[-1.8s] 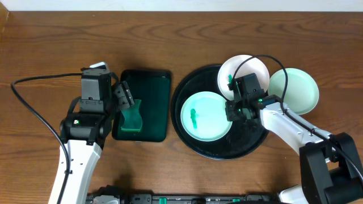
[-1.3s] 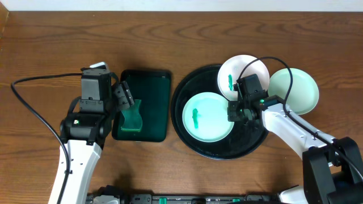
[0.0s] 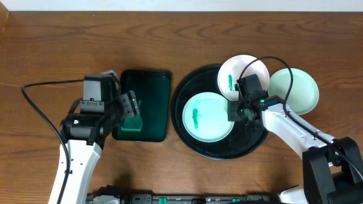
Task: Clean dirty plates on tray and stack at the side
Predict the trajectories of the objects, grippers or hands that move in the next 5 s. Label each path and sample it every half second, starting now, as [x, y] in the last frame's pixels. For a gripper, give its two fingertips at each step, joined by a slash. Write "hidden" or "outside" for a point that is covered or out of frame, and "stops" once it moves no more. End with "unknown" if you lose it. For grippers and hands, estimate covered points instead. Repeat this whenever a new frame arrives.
green sponge: [132, 116] [132, 116] [132, 116] [132, 116] [132, 116] [132, 116] [132, 116] [132, 115] [135, 101] [138, 93] [140, 98]
robot's left gripper: [115, 102]/[136, 97] [120, 118]/[139, 113] [125, 120]/[139, 115] [127, 119]/[140, 115] [127, 114]/[139, 110] [126, 114]/[137, 112] [128, 115]/[137, 113] [133, 114]/[134, 114] [134, 97]/[136, 97] [137, 89]/[138, 89] [139, 95]/[141, 95]

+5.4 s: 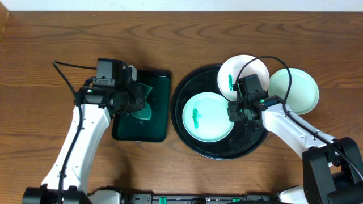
green sponge: [141, 102] [143, 103] [143, 103] [142, 103] [141, 102] [141, 101] [141, 99] [142, 92] [142, 92] [142, 92] [132, 84]
robot's left gripper: [142, 99]/[143, 98] [143, 100]/[144, 100] [143, 100]/[144, 99] [142, 99]/[144, 99] [141, 99]/[142, 99] [141, 98]/[142, 97] [141, 95]/[143, 95] [141, 89]/[143, 89] [141, 89]/[143, 89] [142, 89]/[143, 89] [130, 80]/[131, 80]

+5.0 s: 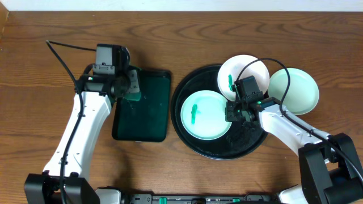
green sponge: [132, 84] [133, 82] [153, 89] [183, 100] [192, 104] [192, 105] [193, 107] [195, 108] [195, 108] [199, 104] [201, 105]
robot's left gripper: [130, 80]/[131, 80] [133, 82]/[135, 82] [150, 84]/[152, 84] [189, 96]/[190, 96] [194, 102]/[196, 102] [193, 105]/[194, 105] [195, 107]/[196, 107] [197, 107]/[198, 107] [199, 107]/[201, 107] [209, 108]/[210, 108] [200, 101]/[202, 101]

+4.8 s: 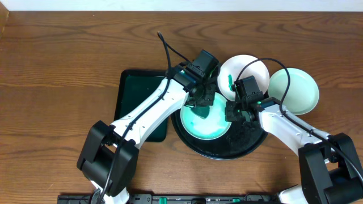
green sponge: [202, 103] [199, 108] [195, 113] [197, 113] [202, 109] [196, 109] [194, 111] stops
robot's left gripper: [204, 98]/[206, 98] [197, 107]/[198, 107] [195, 113]/[196, 112] [197, 112]/[198, 112] [207, 100]/[209, 100] [195, 106]/[196, 106] [191, 109]/[193, 109] [194, 111]/[195, 111] [200, 114]/[201, 114] [203, 109]/[204, 109] [194, 110]/[195, 110]

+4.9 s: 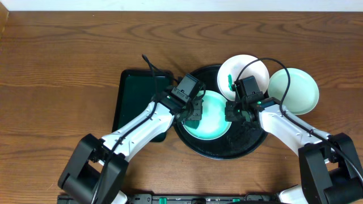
green sponge: [194, 113] [194, 114] [201, 113] [206, 112] [197, 109] [195, 110] [213, 117] [197, 101] [196, 104] [199, 107] [204, 110]
robot's left gripper: [194, 109]/[196, 109] [194, 112]/[195, 112] [206, 112]/[207, 112] [213, 111]/[214, 111] [194, 104]/[195, 104] [197, 109]/[198, 109] [217, 115]/[218, 115] [198, 97]/[200, 96] [199, 101]/[201, 101] [199, 106]/[201, 106] [210, 108]/[212, 108]

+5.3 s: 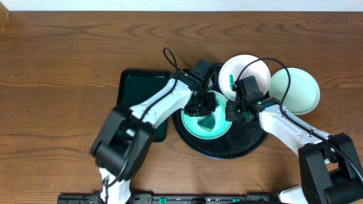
green sponge: [208, 115] [195, 108] [195, 107] [201, 112] [193, 103] [160, 100] [139, 106] [136, 111] stops
robot's left gripper: [210, 112]/[211, 112] [196, 103]/[198, 102] [196, 105]/[198, 105] [204, 110]/[205, 110] [207, 105]/[209, 105] [156, 92]/[157, 92] [138, 103]/[139, 103] [135, 109]/[140, 109] [124, 95]/[137, 93] [89, 93]/[109, 84] [89, 93]/[109, 84]

